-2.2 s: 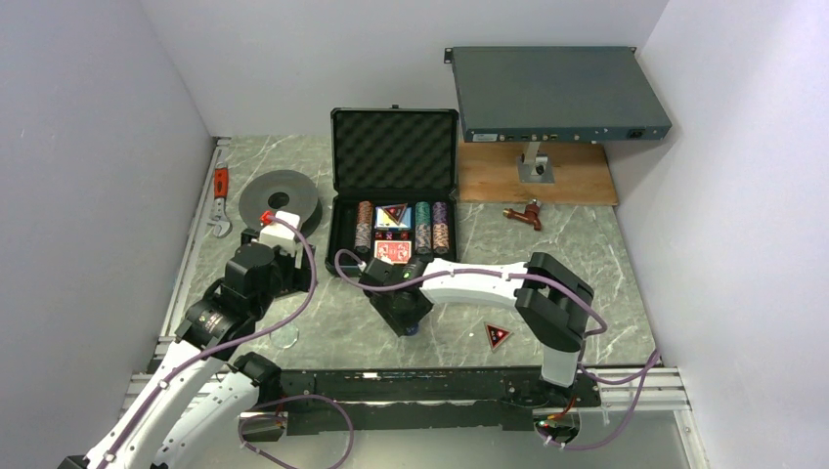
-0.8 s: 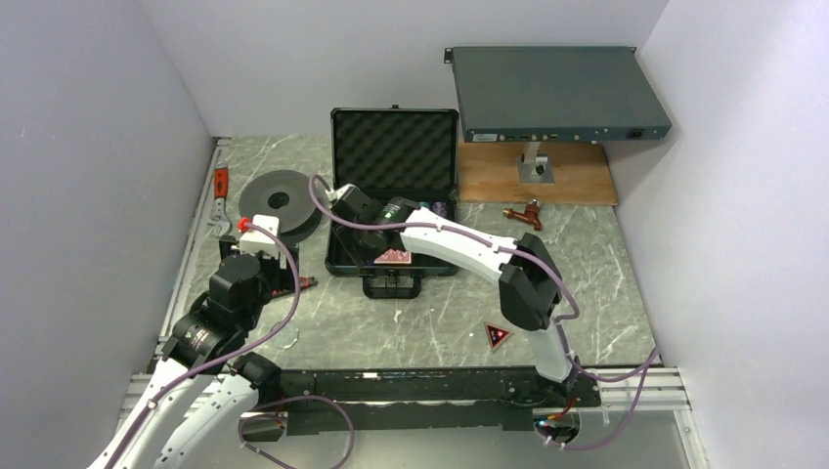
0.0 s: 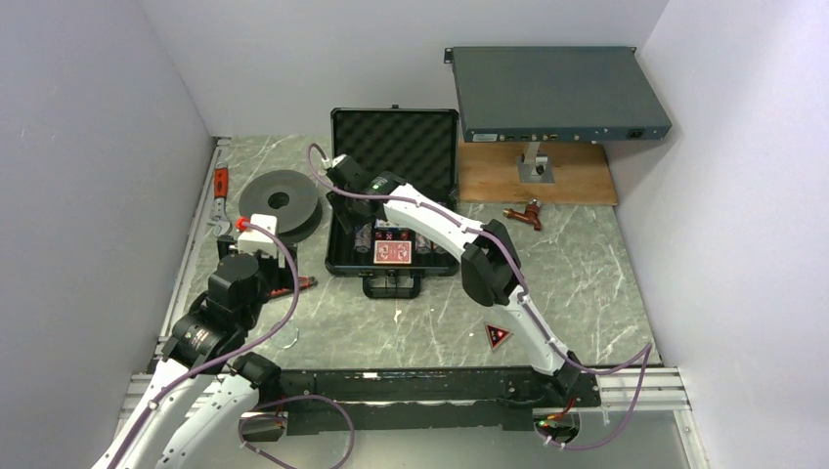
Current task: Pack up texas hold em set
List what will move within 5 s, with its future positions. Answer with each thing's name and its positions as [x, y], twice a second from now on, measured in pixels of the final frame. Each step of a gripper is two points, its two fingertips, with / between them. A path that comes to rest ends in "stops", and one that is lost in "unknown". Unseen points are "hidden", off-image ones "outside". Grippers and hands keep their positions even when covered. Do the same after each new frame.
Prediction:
robot's right gripper: [349, 228]/[363, 220] [343, 228]/[357, 220] [336, 228]/[355, 217] [329, 228]/[356, 214] [335, 217]/[364, 202] [359, 202]/[392, 189] [404, 225]/[439, 217] [440, 256]/[477, 254] [477, 270]/[516, 279] [498, 285]/[533, 303] [501, 298]/[533, 318]

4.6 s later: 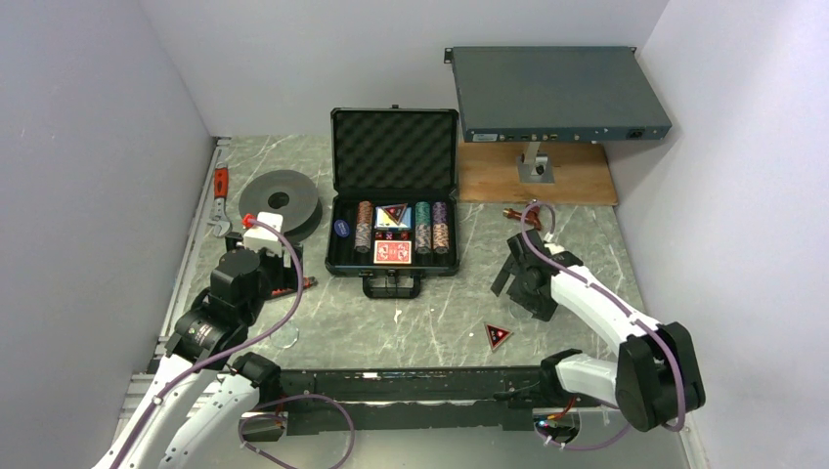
clear round dealer button: [522, 310] [522, 310] [522, 310] [521, 308] [497, 288] [494, 286] [491, 286] [491, 289] [475, 258] [435, 241] [405, 241]
robot's right gripper: [500, 294]/[533, 313] [503, 299]/[533, 318] [512, 305]/[532, 318] [510, 305]/[530, 316] [485, 285]/[506, 293] [479, 279]/[508, 290] [479, 283]/[504, 287] [480, 285]/[501, 288] [460, 252]/[482, 255] [421, 232]/[444, 233] [393, 238]/[414, 236]

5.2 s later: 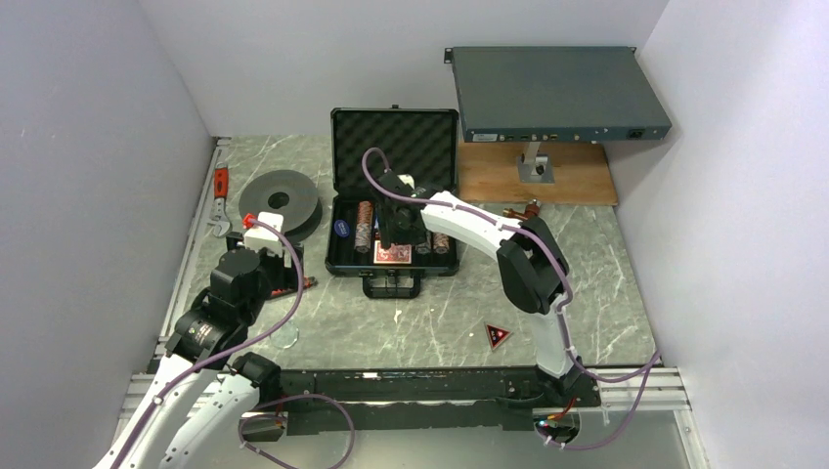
robot's right gripper: [389, 247]/[410, 244] [384, 248]/[405, 245] [377, 248]/[409, 243] [398, 235]/[434, 229] [458, 255]/[495, 263] [474, 273]/[507, 292] [481, 318]/[510, 340] [482, 319]/[510, 345] [480, 316]/[507, 341] [482, 321]/[507, 345] [483, 322]/[507, 345]

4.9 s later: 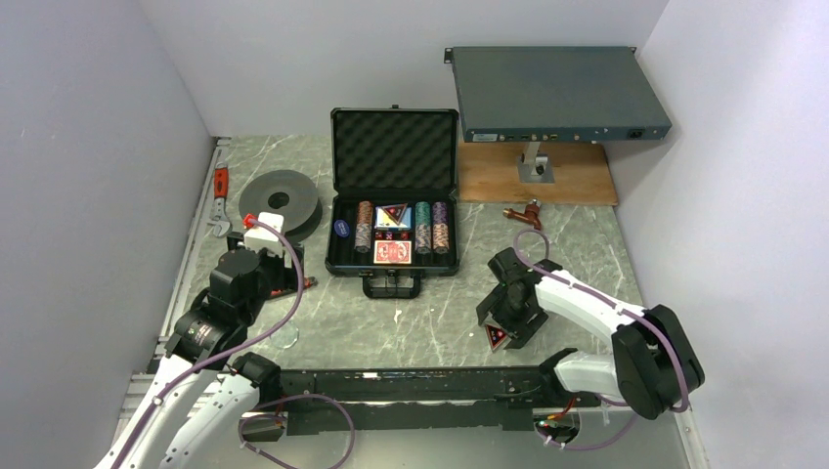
red and black triangular marker: [496, 336] [497, 334] [497, 333] [496, 313] [490, 277] [473, 250] [441, 235] [409, 220] [402, 217] [398, 215] [395, 213]
robot's right gripper: [483, 322]/[507, 345] [484, 323]/[507, 343] [485, 323]/[505, 340] [485, 305]/[507, 319] [477, 263]/[500, 272] [457, 247]/[482, 250] [424, 236]/[449, 237] [397, 217]/[421, 219] [391, 217]/[414, 221] [388, 213]/[409, 219] [384, 211]/[405, 218]

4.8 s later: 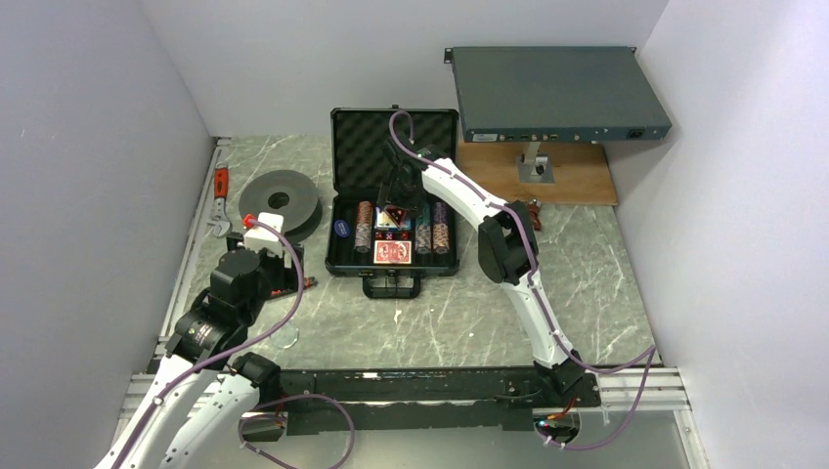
robot's left gripper: [262, 250]/[301, 257] [262, 250]/[301, 257] [261, 249]/[300, 256] [260, 249]/[299, 256] [260, 250]/[299, 256] [271, 244]/[308, 250] [293, 175]/[324, 176] [287, 116]/[302, 108] [299, 132]/[307, 123] [310, 140]/[316, 134] [321, 135]/[327, 131]
robot's right gripper: [384, 211]/[405, 218] [383, 208]/[404, 216] [376, 202]/[407, 214] [375, 201]/[408, 213] [379, 207]/[416, 209] [421, 241]/[455, 240] [438, 261]/[469, 260] [440, 285]/[467, 283] [436, 293]/[460, 290] stops

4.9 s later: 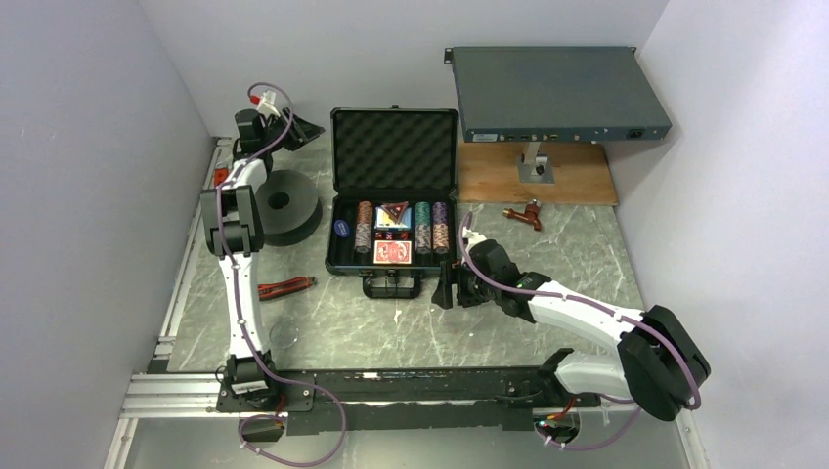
black poker case: [394, 197] [394, 197] [394, 197] [394, 197] [393, 202] [392, 208] [392, 217] [392, 229] stops
robot's left gripper: [319, 134]/[325, 129] [344, 141]/[348, 139] [344, 138]/[347, 137] [344, 139]/[346, 138] [343, 138]/[344, 138] [342, 144]/[343, 145] [337, 144]/[338, 144] [329, 156]/[331, 156] [292, 158]/[321, 158] [250, 206]/[282, 192] [274, 240]/[301, 233]
robot's right gripper: [433, 298]/[456, 294] [433, 298]/[456, 293] [434, 298]/[457, 294] [437, 299]/[459, 294] [438, 301]/[460, 297] [441, 302]/[462, 297] [445, 308]/[466, 303] [445, 311]/[465, 306] [437, 292]/[459, 287] [419, 243]/[444, 240] [409, 225]/[435, 222]

